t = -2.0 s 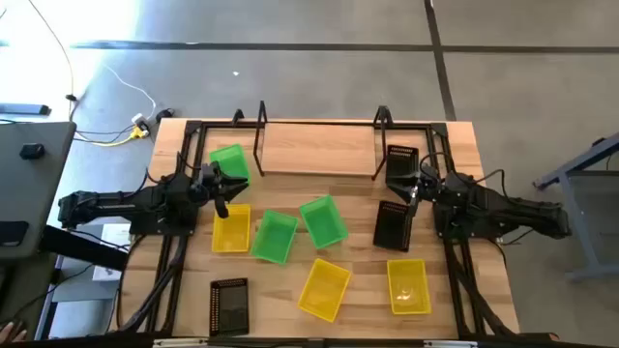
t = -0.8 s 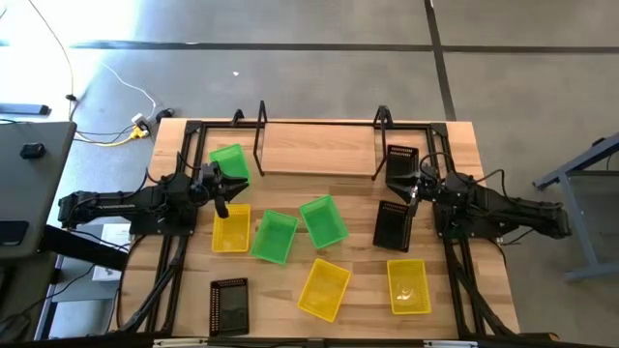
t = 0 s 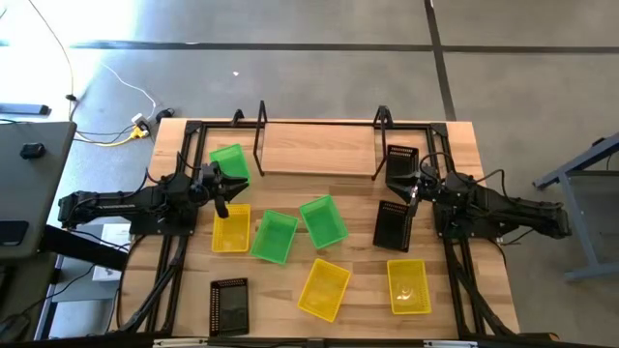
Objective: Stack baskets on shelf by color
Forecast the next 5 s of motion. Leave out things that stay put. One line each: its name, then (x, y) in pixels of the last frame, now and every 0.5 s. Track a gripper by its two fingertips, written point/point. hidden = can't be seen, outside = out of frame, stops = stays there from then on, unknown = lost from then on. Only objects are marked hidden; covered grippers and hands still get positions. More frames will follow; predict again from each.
robot's left gripper: (248, 181)/(249, 185) (247, 178)/(248, 182) (247, 177)/(248, 179) (248, 180)/(248, 183) (242, 169)/(241, 173) (249, 171)/(248, 179) (271, 202)/(269, 211) (272, 233)/(269, 242) (268, 249)/(265, 259) (267, 253)/(264, 262) (264, 253)/(262, 261)

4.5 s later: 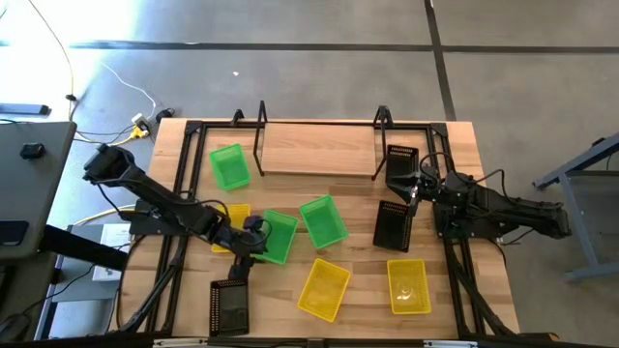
green plastic basket: (275, 237) (276, 237) (277, 237) (278, 238) (277, 228) (286, 210) (294, 181) (291, 156) (289, 150) (286, 147) (284, 145)
robot's left gripper: (267, 253)/(264, 262) (264, 253)/(262, 261) (265, 258)/(264, 259) (267, 257)/(267, 257) (267, 250)/(267, 250) (277, 232)/(277, 232) (287, 202)/(287, 202) (285, 177)/(285, 177) (283, 169)/(283, 170) (281, 167)/(281, 167) (278, 160)/(278, 161)

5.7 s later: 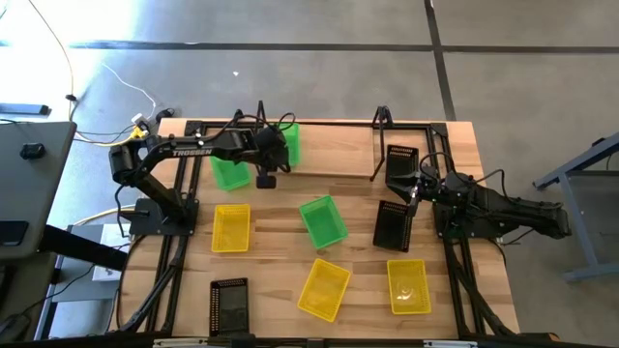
robot's left gripper: (279, 161)/(279, 164) (278, 157)/(279, 166) (285, 150)/(286, 162) (288, 148)/(291, 161) (284, 174)/(286, 188) (281, 201)/(282, 215) (280, 211)/(280, 225) (268, 209)/(268, 219) (251, 197)/(253, 207) (243, 200)/(245, 209) (242, 209)/(243, 218)
robot's right gripper: (387, 185)/(389, 178) (387, 185)/(389, 178) (387, 185)/(389, 178) (387, 185)/(389, 178) (387, 185)/(389, 178) (387, 184)/(389, 179) (390, 182)/(390, 177) (403, 175)/(403, 169) (393, 186)/(393, 179) (380, 208)/(381, 201) (379, 247)/(381, 240)

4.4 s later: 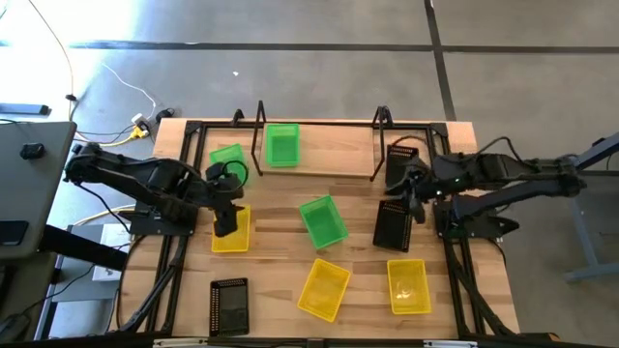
yellow plastic basket: (408, 286) (408, 286) (408, 286) (408, 286) (408, 286) (408, 286) (408, 286) (408, 286) (407, 288) (404, 297) (389, 294)
robot's left gripper: (243, 198)/(244, 208) (243, 208)/(243, 218) stops
robot's right gripper: (383, 203)/(383, 195) (378, 239)/(380, 232) (383, 273)/(385, 265) (383, 288)/(385, 280) (393, 309)/(392, 298) (409, 324)/(406, 313) (409, 316)/(408, 306) (409, 315)/(408, 307) (407, 313)/(407, 313) (403, 323)/(403, 323) (387, 322)/(387, 322)

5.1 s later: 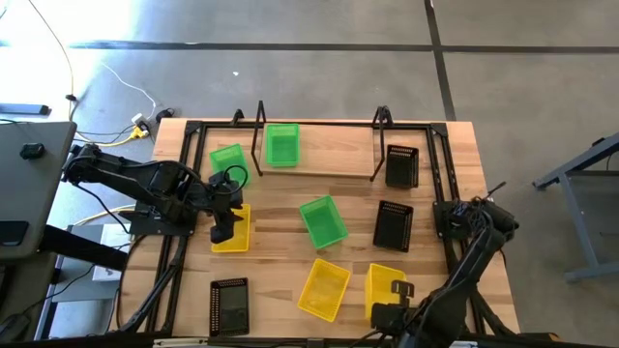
yellow plastic basket: (386, 293) (358, 253) (340, 206) (333, 160) (330, 141) (325, 141) (322, 145) stops
robot's left gripper: (242, 209)/(243, 219) (243, 206)/(244, 215) (243, 198)/(246, 207) (244, 192)/(247, 201) (243, 185)/(248, 193) (242, 181)/(247, 189) (242, 180)/(247, 188) (242, 181)/(247, 188) (242, 180)/(247, 188) (243, 170)/(249, 181) (244, 171)/(248, 183)
robot's right gripper: (384, 320)/(384, 320) (356, 286)/(356, 286) (333, 228)/(333, 228) (330, 184)/(330, 184) (325, 157)/(325, 157) (321, 161)/(321, 161) (320, 164)/(320, 164) (319, 165)/(319, 165) (316, 168)/(317, 164) (318, 164)/(320, 156) (321, 162)/(325, 154)

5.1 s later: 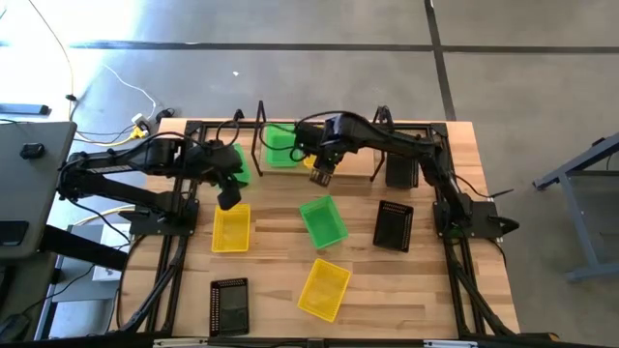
robot's right gripper: (323, 165)/(327, 157) (323, 180)/(327, 172) (322, 191)/(325, 183) (338, 203)/(341, 195) (375, 203)/(378, 195) (396, 220)/(399, 212) (404, 238)/(404, 229) (404, 253)/(404, 244) (405, 257)/(406, 247) (397, 266)/(398, 255) (391, 260)/(393, 249)

